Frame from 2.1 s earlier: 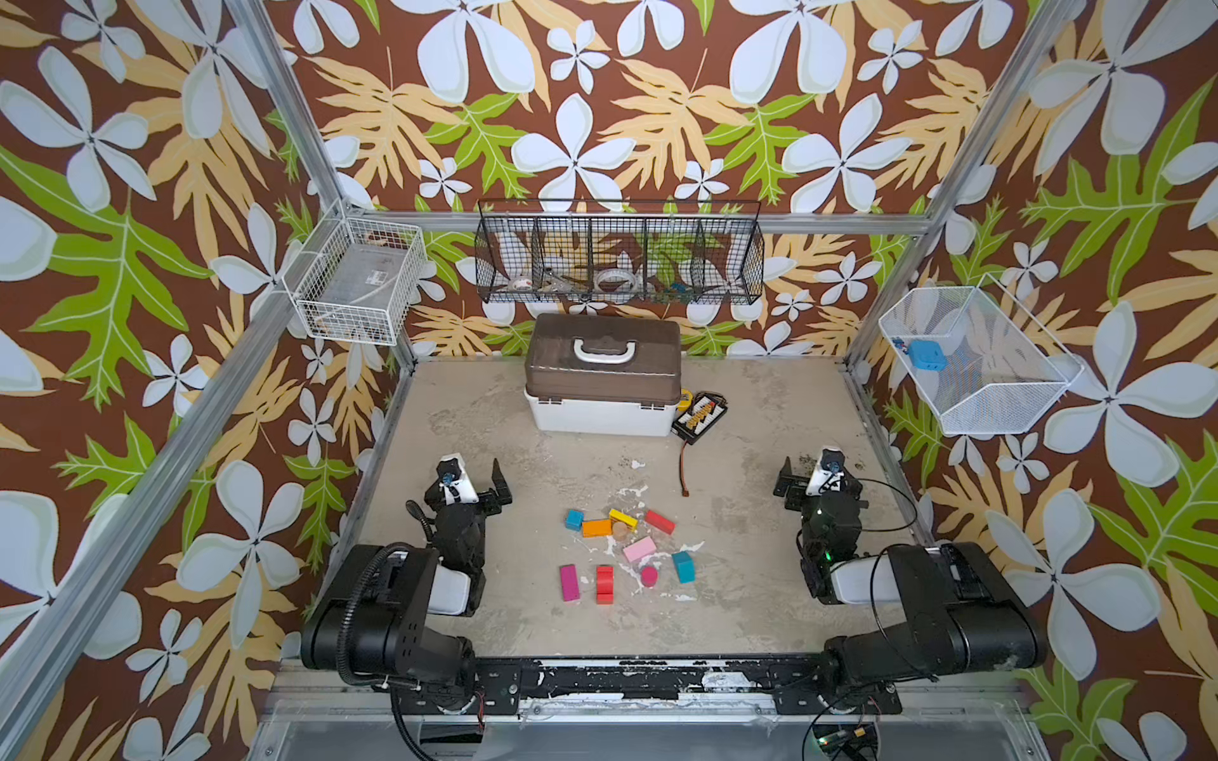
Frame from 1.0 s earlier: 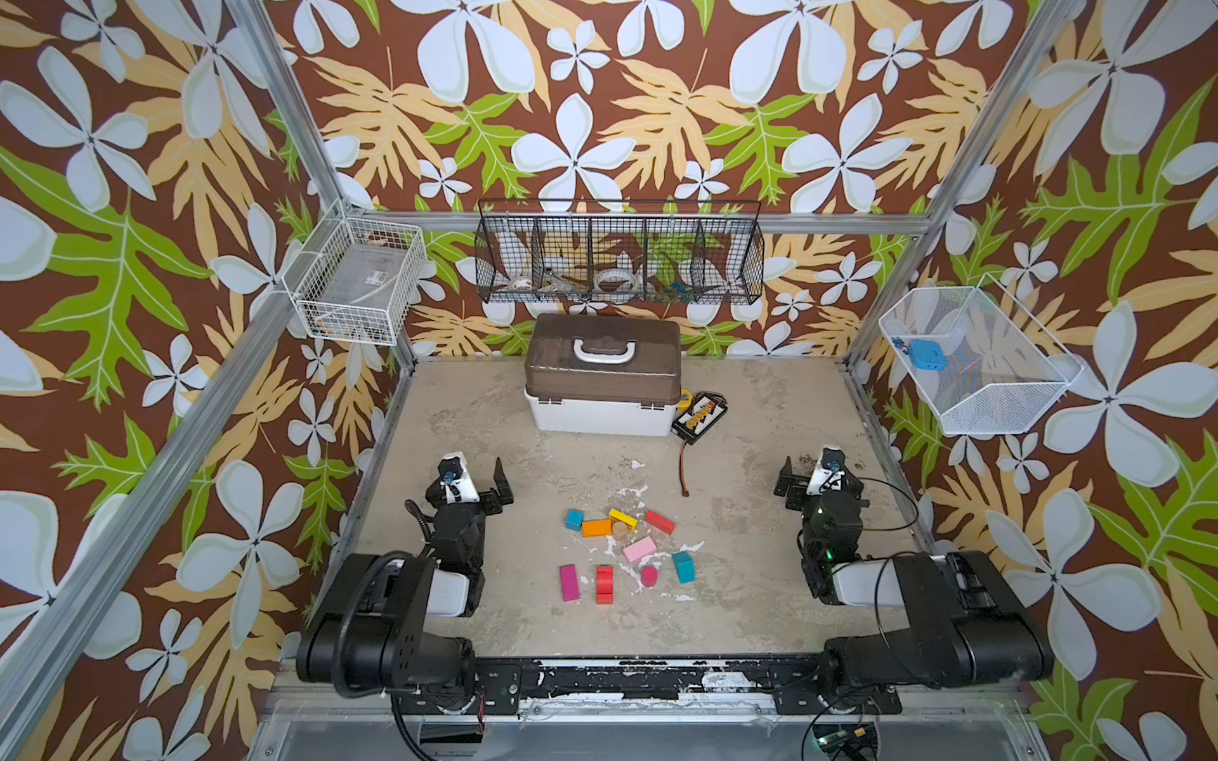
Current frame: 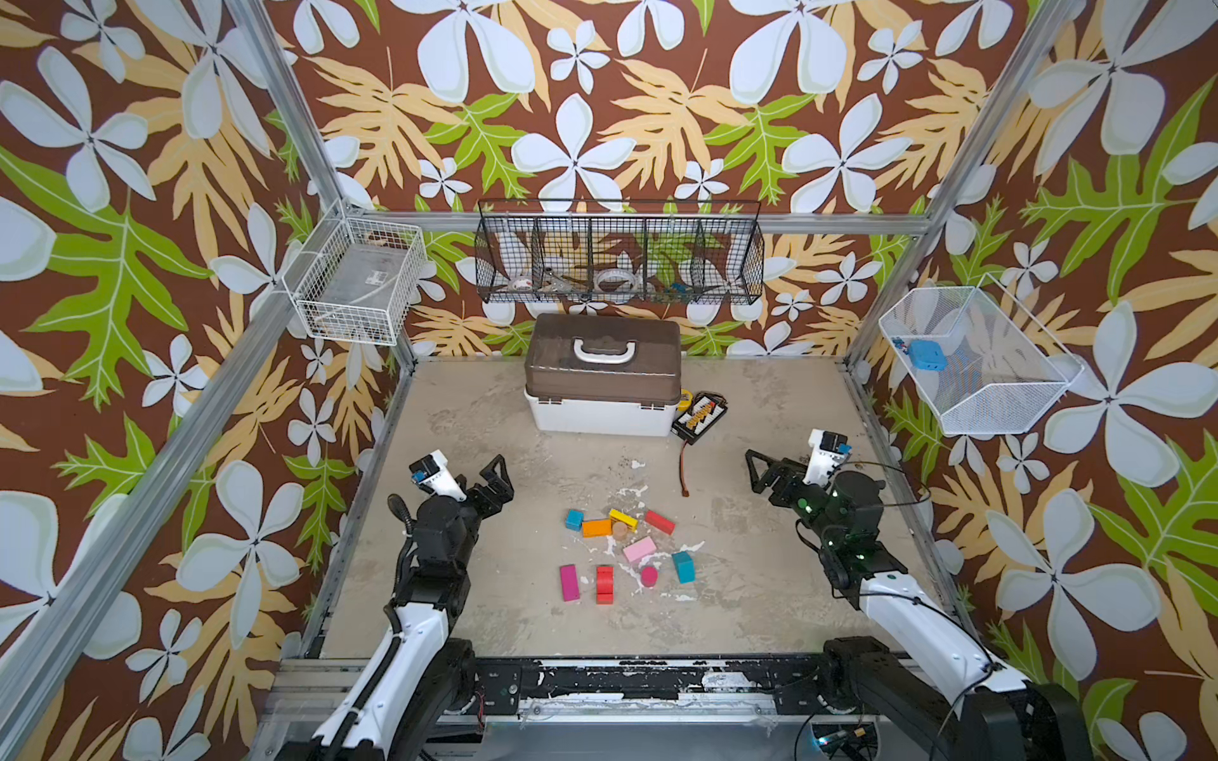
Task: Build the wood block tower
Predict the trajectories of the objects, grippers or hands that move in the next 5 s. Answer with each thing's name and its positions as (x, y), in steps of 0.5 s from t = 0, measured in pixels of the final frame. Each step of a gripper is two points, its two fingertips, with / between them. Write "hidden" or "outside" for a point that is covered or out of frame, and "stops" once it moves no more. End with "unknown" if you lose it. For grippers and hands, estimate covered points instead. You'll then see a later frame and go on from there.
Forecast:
red rectangular block: (658, 519) hidden hidden hidden hidden hidden (693, 514) (699, 518) (704, 527) (704, 527) hidden
robot's right gripper: (747, 453)/(780, 460) (659, 488)/(690, 482) (643, 510)/(667, 503) (645, 518)/(666, 511) (654, 522)/(665, 518) (666, 519)/(672, 518) (699, 515)/(703, 517) (696, 520)/(701, 523) (703, 522)/(717, 527) (699, 520)/(728, 525) (669, 536)/(701, 531)

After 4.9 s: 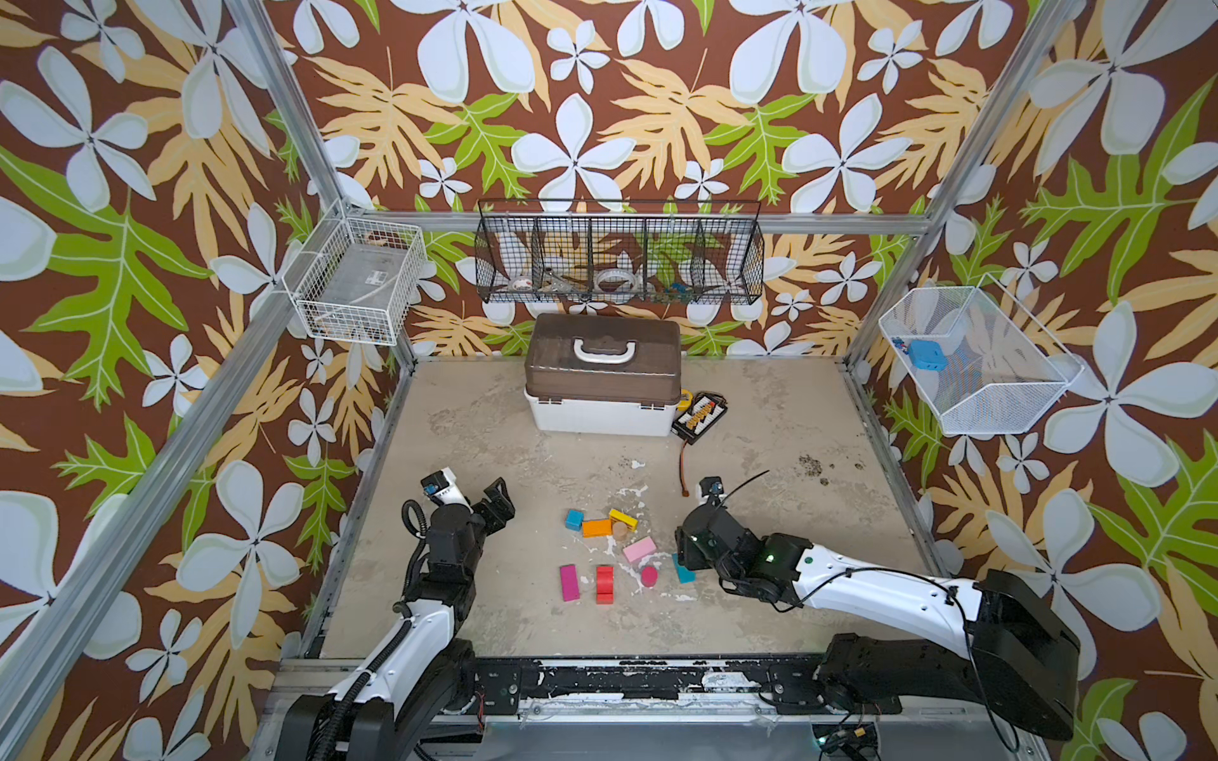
robot's right gripper: (676, 534)/(708, 531) (655, 541)/(687, 534) (661, 544)/(694, 536) (661, 556)/(692, 548) (625, 557)/(658, 544) (626, 559)/(657, 546) (645, 546)/(681, 538) (664, 548)/(702, 540) (682, 545)/(709, 540) (659, 531)/(705, 525) (683, 538)/(726, 534)

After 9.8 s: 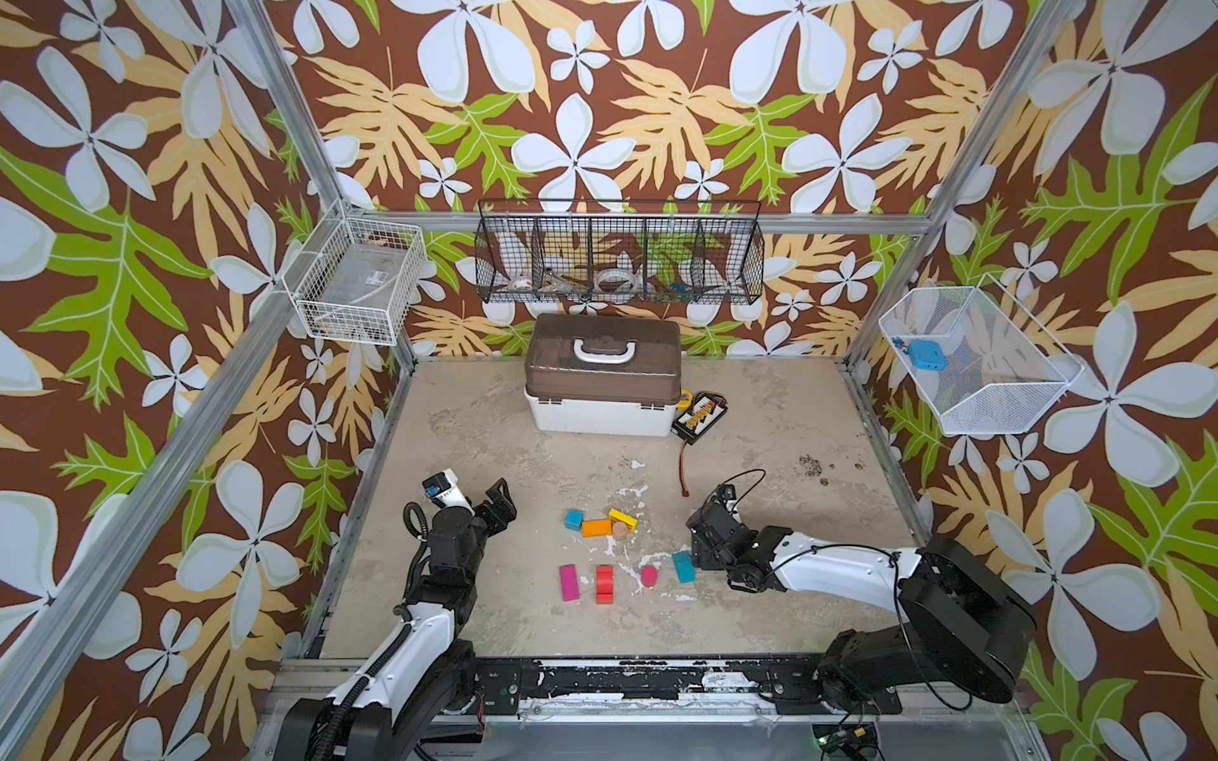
robot's left gripper: (470, 499)/(504, 481) (470, 498)/(505, 481) (470, 498)/(505, 481) (470, 498)/(504, 481) (470, 498)/(504, 481) (470, 498)/(505, 481) (470, 498)/(505, 481) (470, 498)/(505, 481) (470, 498)/(505, 481) (470, 498)/(505, 481) (538, 488)/(570, 483)
robot's right gripper: (699, 543)/(737, 543) (686, 536)/(732, 536) (685, 529)/(722, 530) (693, 528)/(722, 530) (691, 527)/(725, 528) (705, 537)/(741, 539) (727, 549)/(750, 552) (723, 549)/(742, 551) (724, 545)/(742, 547) (727, 543)/(738, 545) (747, 529)/(755, 531)

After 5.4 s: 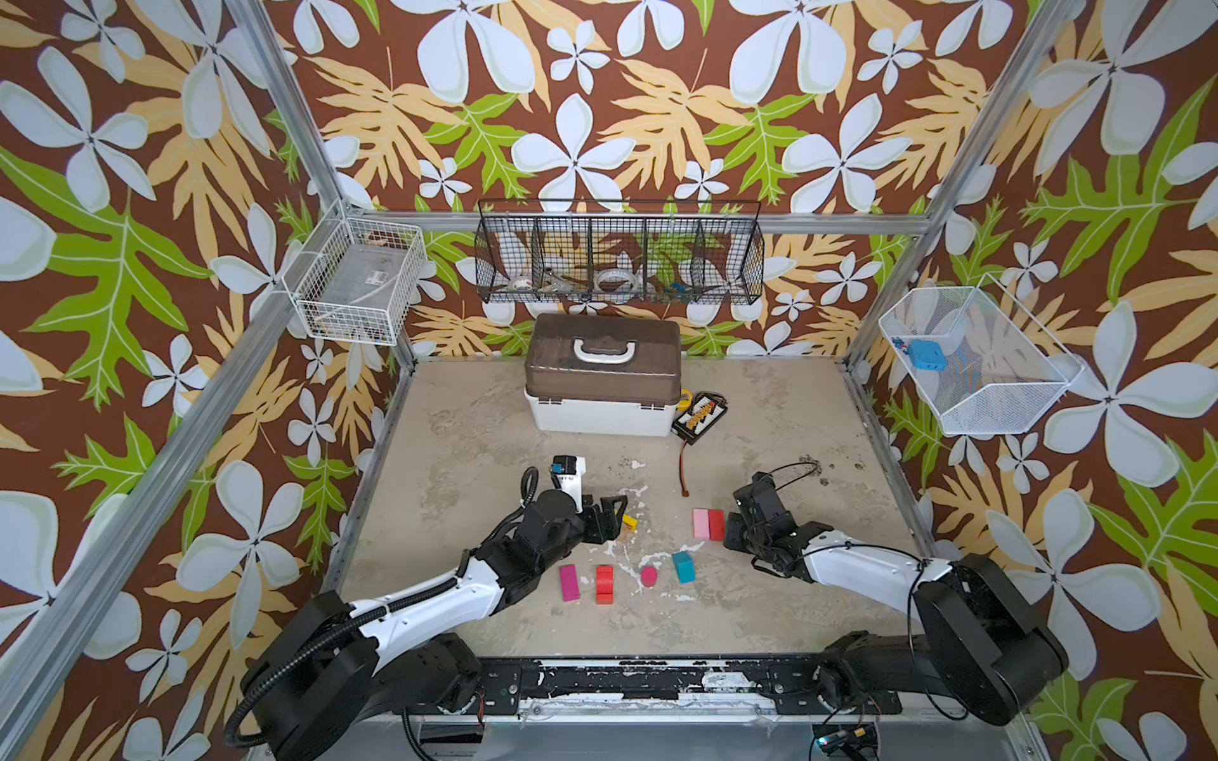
robot's left gripper: (593, 498)/(627, 499) (606, 500)/(640, 502) (605, 498)/(639, 500) (602, 493)/(636, 495) (599, 493)/(634, 494) (531, 469)/(575, 463) (504, 487)/(547, 472) (508, 482)/(550, 468) (510, 482)/(553, 467) (509, 482)/(551, 467) (488, 486)/(530, 465)
robot's right gripper: (733, 528)/(738, 529) (725, 525)/(730, 526) (721, 526)/(726, 527) (718, 520)/(725, 522) (712, 520)/(722, 522) (705, 503)/(729, 506) (617, 512)/(636, 507) (610, 519)/(628, 511) (626, 518)/(633, 515) (652, 504)/(657, 503) (655, 502)/(667, 497)

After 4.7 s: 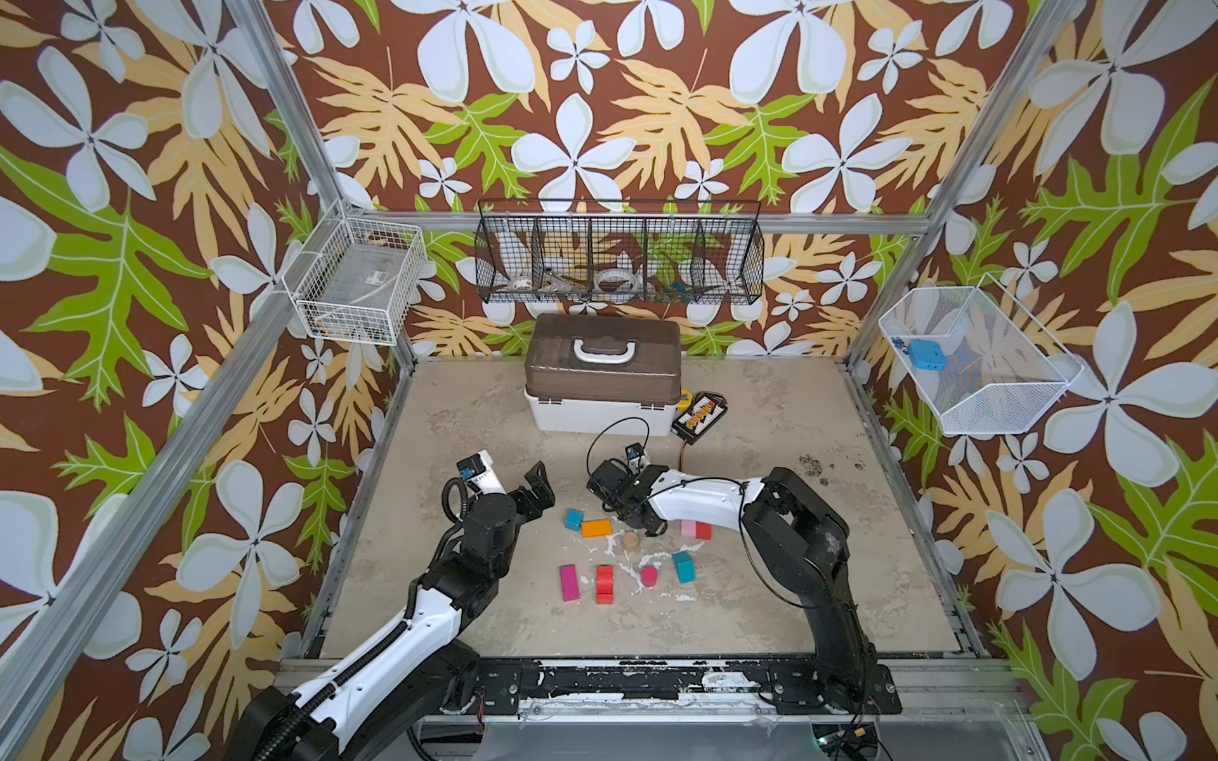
robot's right gripper: (659, 499)/(664, 497) (644, 505)/(663, 498) (652, 508)/(680, 501) (638, 500)/(666, 494) (641, 500)/(662, 495) (643, 502)/(655, 499) (641, 519)/(668, 511) (651, 522)/(676, 515) (648, 517)/(671, 511) (623, 516)/(665, 507) (633, 509)/(668, 502)

